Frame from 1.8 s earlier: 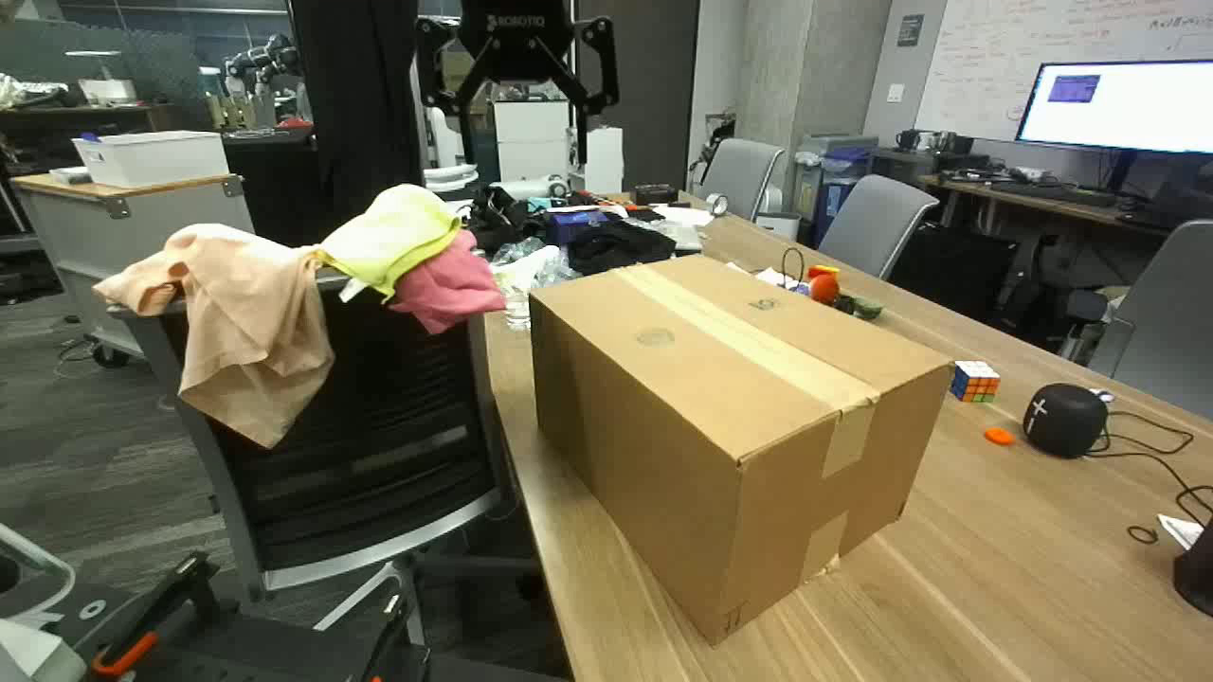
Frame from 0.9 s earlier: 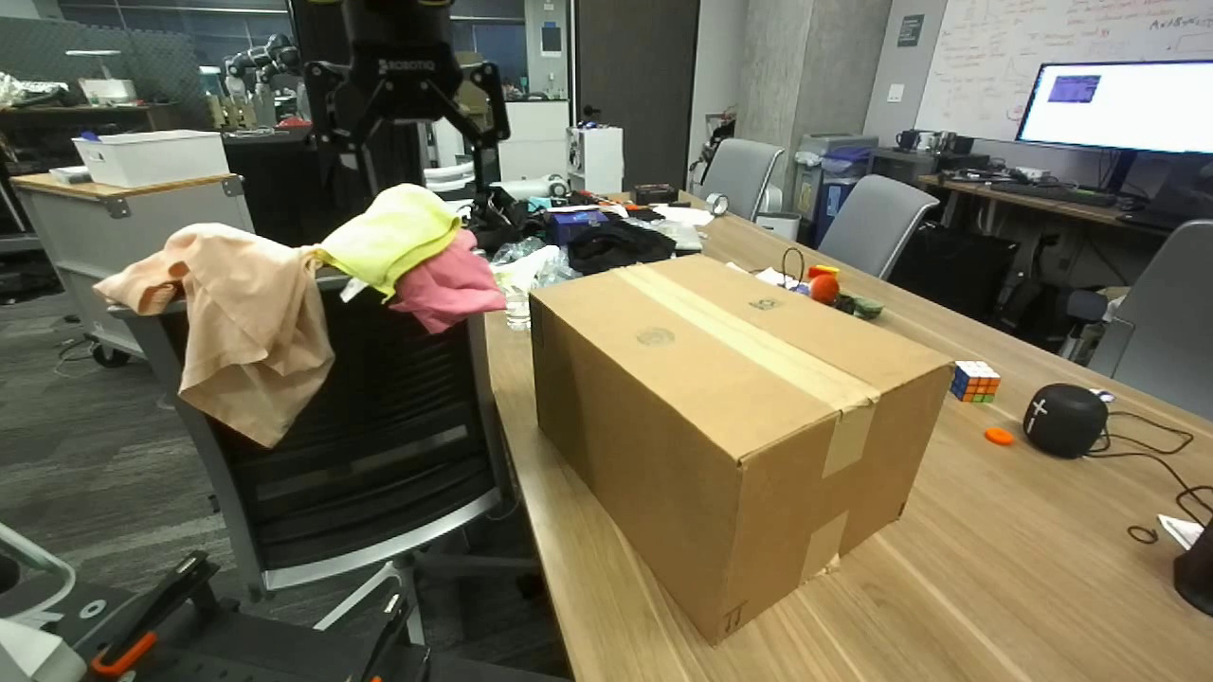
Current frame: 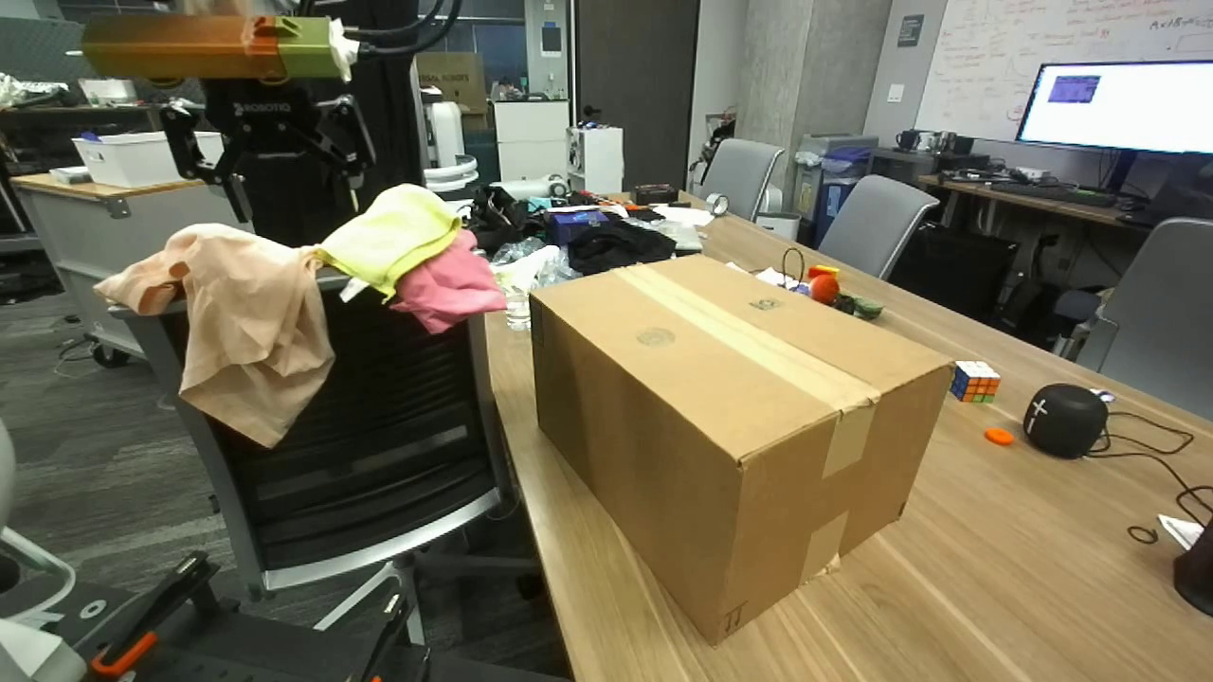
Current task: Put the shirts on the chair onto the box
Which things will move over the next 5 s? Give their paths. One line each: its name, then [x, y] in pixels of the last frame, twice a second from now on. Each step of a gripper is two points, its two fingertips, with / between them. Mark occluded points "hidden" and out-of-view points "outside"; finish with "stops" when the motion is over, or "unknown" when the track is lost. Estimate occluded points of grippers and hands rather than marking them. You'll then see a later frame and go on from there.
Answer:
peach shirt: [237, 318] [237, 318] [237, 318] [237, 318] [237, 318] [238, 319] [239, 321] [235, 322] [225, 290] [213, 173] [250, 137]
gripper: [351, 211]/[254, 220] [291, 231]/[194, 248] [245, 248]/[150, 278] [245, 230]/[158, 262] [249, 233]/[163, 262] [249, 252]/[163, 281] [235, 265]/[193, 279] [222, 259]/[216, 261] [221, 194]/[215, 196] outside/[180, 0] outside

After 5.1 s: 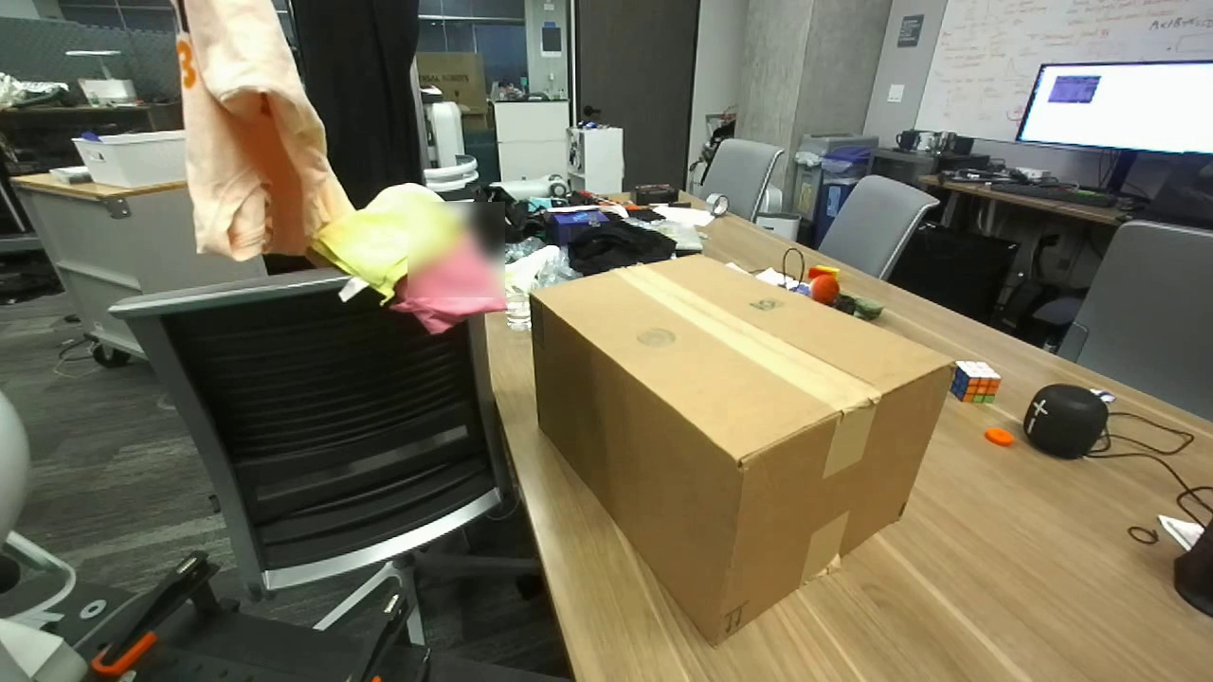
peach shirt: [256, 133] [324, 110] [393, 88] [545, 88] [659, 113] [685, 133] [746, 250] [787, 328] stops
gripper: outside outside outside outside outside outside outside outside outside [529, 84]/[443, 100] [421, 207]/[336, 225]

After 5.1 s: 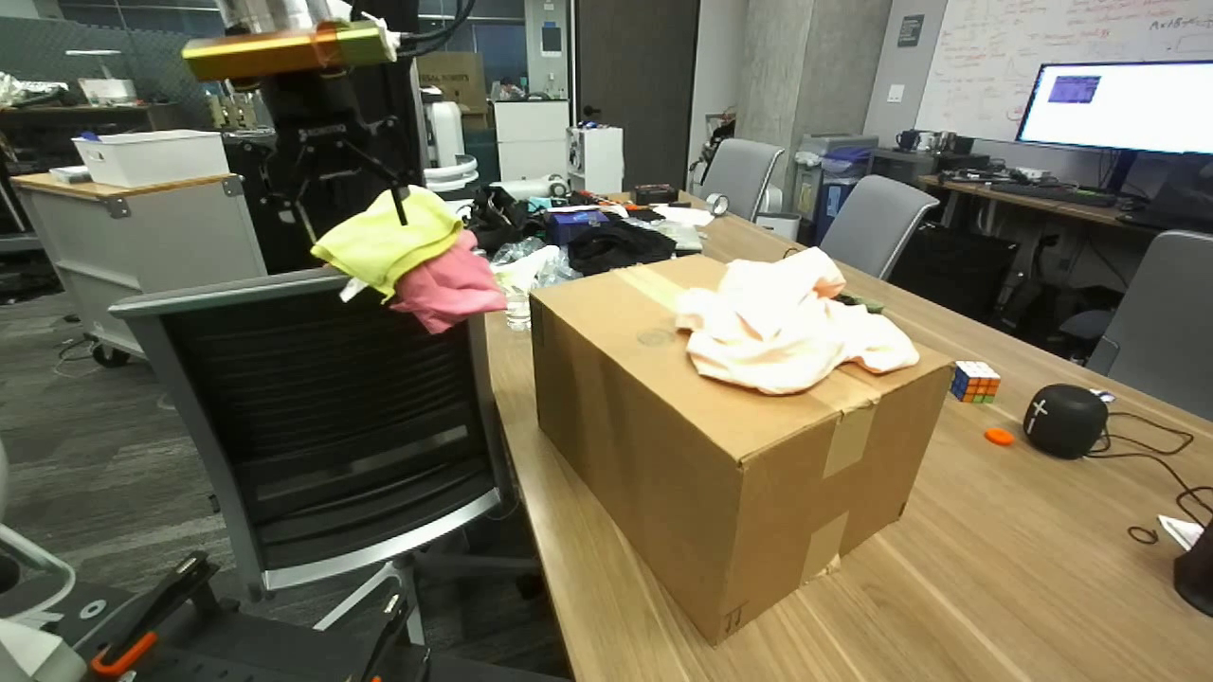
yellow shirt: [390, 237] [390, 237] [390, 237] [390, 237] [390, 237] [392, 237] [398, 237] [399, 234] [385, 225] [374, 191] [387, 135]
gripper: [403, 223]/[318, 243] [382, 225]/[305, 245] [359, 217]/[287, 236] [352, 200]/[288, 224] [378, 194]/[323, 227] [386, 218]/[338, 249] [382, 239]/[364, 251] [377, 236]/[376, 238] [353, 212]/[351, 213] [362, 121]/[360, 122] [388, 34]/[386, 35]

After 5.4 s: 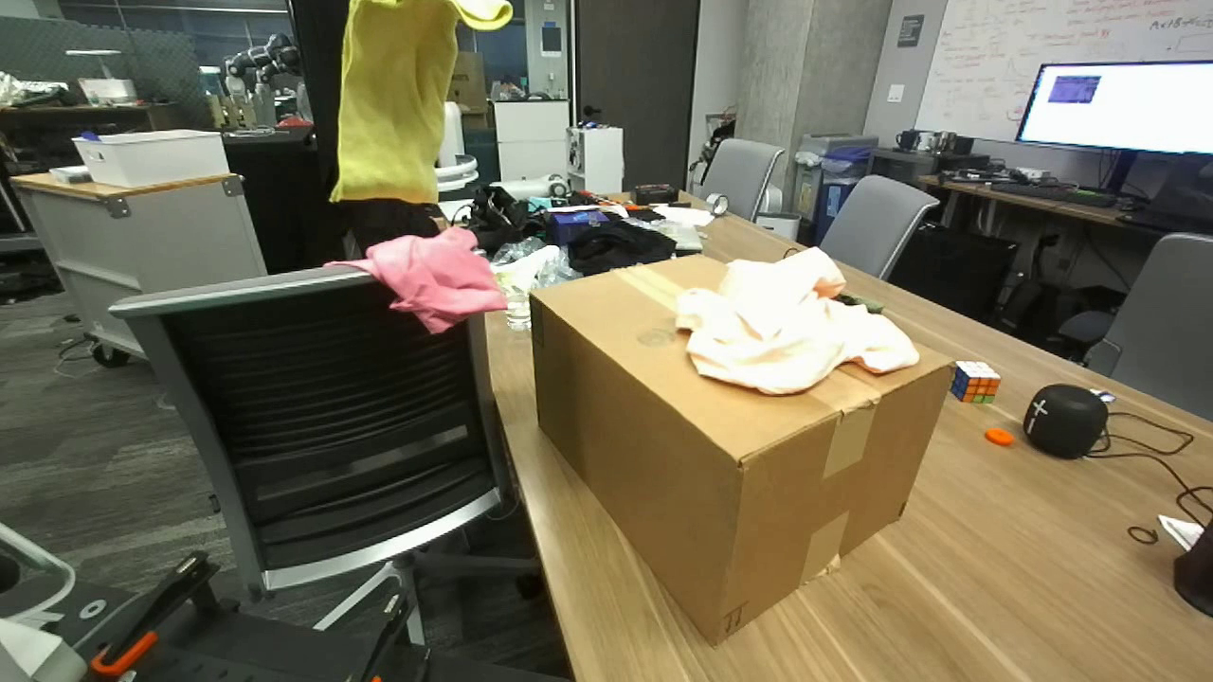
yellow shirt: [398, 89] [491, 82] [625, 98] [680, 134] [697, 296] stops
gripper: outside outside outside outside outside outside/[541, 37] [508, 67]/[434, 100] [429, 129]/[352, 160] [395, 151]/[320, 179] [397, 161]/[328, 188] [387, 187]/[320, 213]

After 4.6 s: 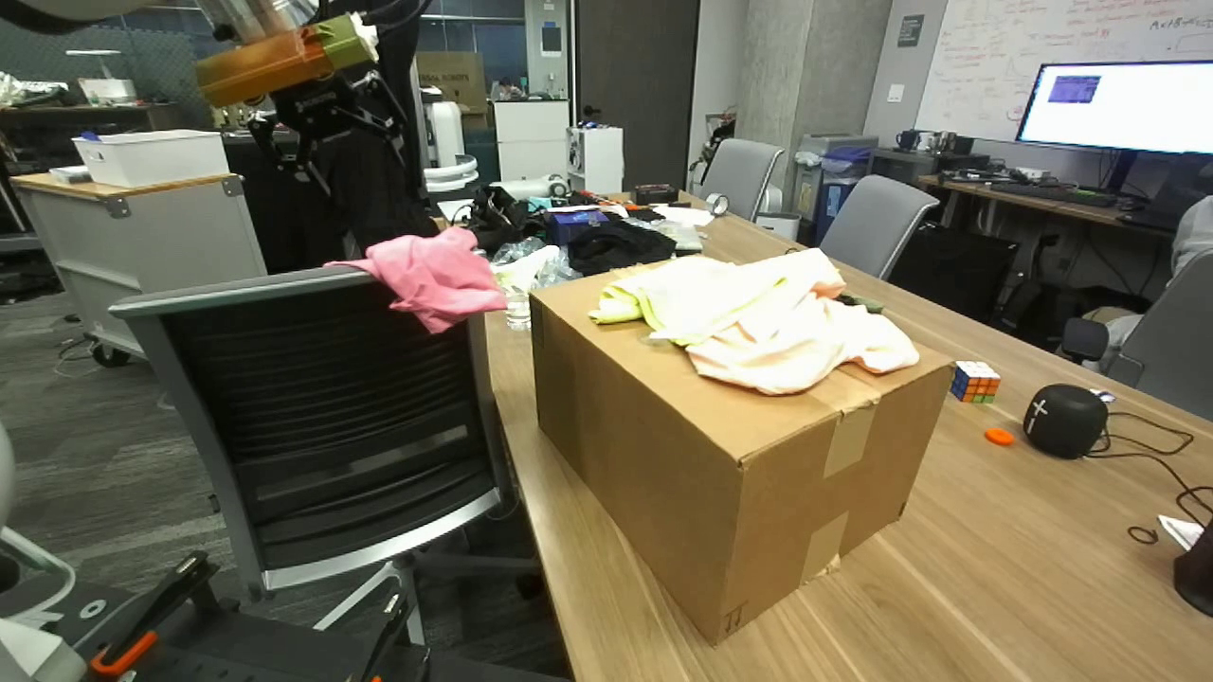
pink shirt: [436, 278] [436, 278] [436, 278] [436, 278] [437, 277] [438, 277] [447, 276] [456, 269] [447, 224] [432, 131] [465, 76]
gripper: [398, 167]/[330, 193] [380, 191]/[313, 217] [355, 210]/[291, 239] [387, 223]/[329, 256] [418, 219]/[366, 254] [429, 222]/[379, 257] [431, 232]/[393, 258] [429, 243]/[420, 249] [411, 189]/[407, 191] [397, 66]/[393, 69] [448, 9]/[444, 12]

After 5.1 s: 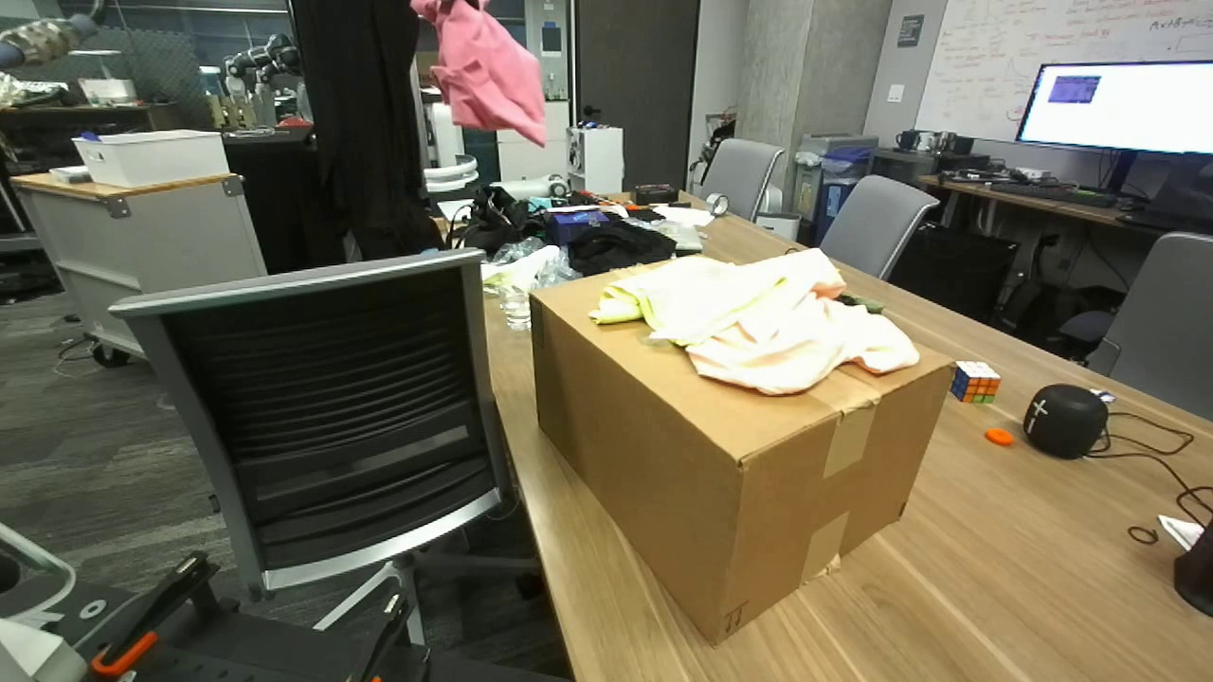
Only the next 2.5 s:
pink shirt: [485, 70] [597, 69] [705, 51] [718, 158] [732, 264] [734, 278]
gripper: [474, 6]/[469, 10] [592, 6]/[587, 9] outside outside outside/[703, 35] [707, 74]/[634, 113]

